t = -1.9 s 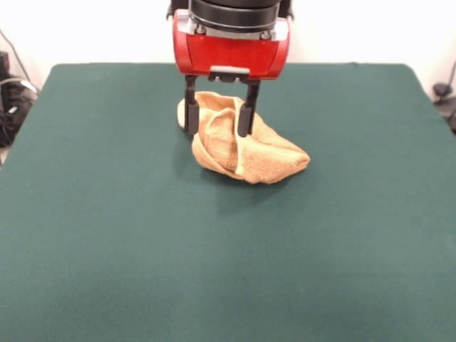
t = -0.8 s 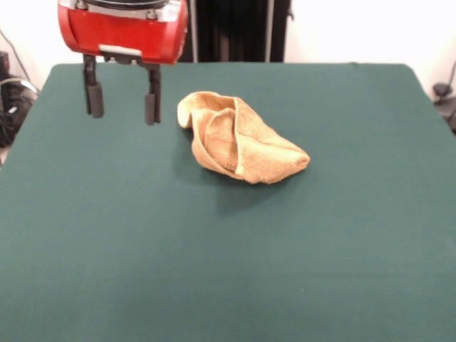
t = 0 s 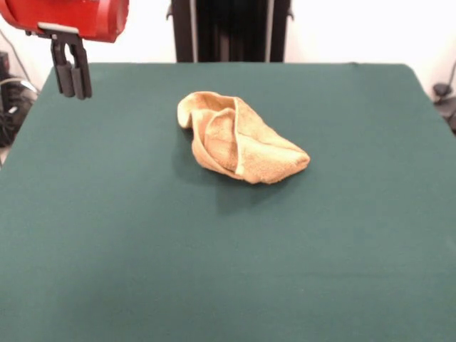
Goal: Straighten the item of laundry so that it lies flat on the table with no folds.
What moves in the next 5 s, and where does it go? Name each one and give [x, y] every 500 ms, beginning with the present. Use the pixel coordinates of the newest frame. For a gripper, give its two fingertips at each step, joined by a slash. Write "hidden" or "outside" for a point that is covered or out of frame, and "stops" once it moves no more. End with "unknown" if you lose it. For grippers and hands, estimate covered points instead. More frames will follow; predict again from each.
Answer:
gripper: [90, 89]/[86, 88] [85, 80]/[85, 80] [71, 56]/[71, 56] [68, 51]/[68, 51] [69, 51]/[69, 51] [74, 50]/[74, 50] [95, 52]/[95, 52] [108, 52]/[108, 52] [141, 55]/[141, 55] [169, 55]/[169, 55] [195, 55]/[195, 55]

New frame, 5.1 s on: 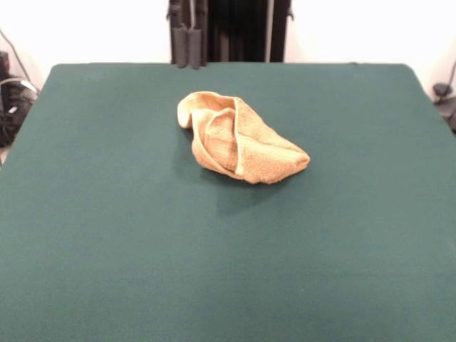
gripper: [204, 54]/[204, 54] [238, 50]/[238, 50] [229, 46]/[229, 46] [222, 46]/[222, 46] [222, 46]/[222, 46] [219, 46]/[219, 46] [200, 46]/[200, 46] [185, 46]/[185, 46] [176, 46]/[176, 46] [176, 47]/[176, 47] [173, 54]/[173, 54]

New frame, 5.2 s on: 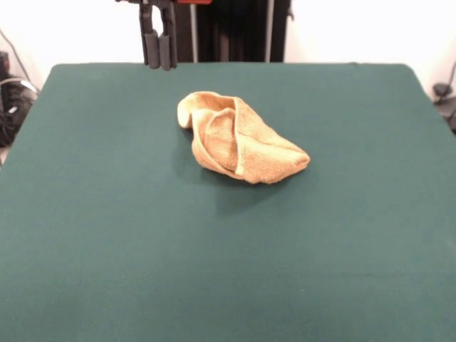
gripper: [172, 58]/[172, 58] [152, 70]/[152, 70] [154, 81]/[154, 81] [160, 72]/[160, 72] [155, 36]/[155, 36] [155, 31]/[155, 31] [142, 51]/[142, 51] [123, 91]/[123, 91] [117, 112]/[117, 112] [113, 112]/[113, 112] [105, 105]/[105, 105]

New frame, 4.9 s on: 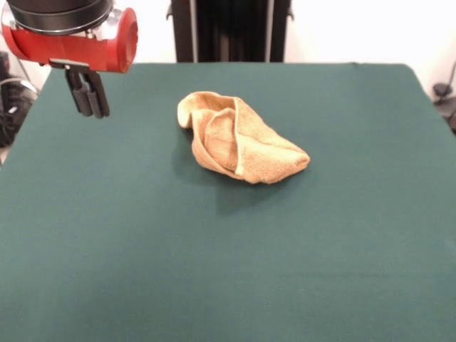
gripper: [105, 107]/[105, 107] [101, 102]/[101, 102] [51, 88]/[51, 88] [3, 57]/[3, 57] [25, 40]/[25, 40] [65, 43]/[65, 43] [88, 47]/[88, 47] [132, 54]/[132, 54] [160, 63]/[160, 63] [182, 66]/[182, 66] [217, 63]/[217, 63]

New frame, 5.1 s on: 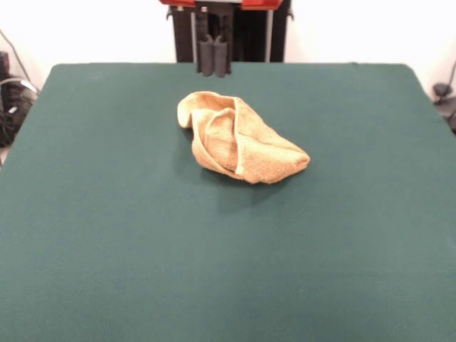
gripper: [226, 62]/[226, 62] [245, 52]/[245, 52] [249, 44]/[249, 44] [250, 39]/[250, 39] [243, 60]/[243, 60] [231, 116]/[231, 116] [235, 147]/[235, 147] [235, 157]/[235, 157] [235, 156]/[235, 156] [239, 143]/[239, 143] [242, 133]/[242, 133]

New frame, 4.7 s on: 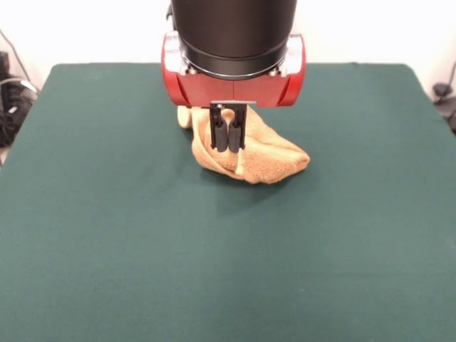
gripper: [241, 138]/[241, 138] [242, 132]/[242, 132] [242, 122]/[242, 122] [252, 102]/[252, 102] [258, 86]/[258, 86] [257, 89]/[257, 89] [249, 122]/[249, 122] [245, 143]/[245, 143] [245, 145]/[245, 145] [243, 157]/[243, 157] [240, 165]/[240, 165]

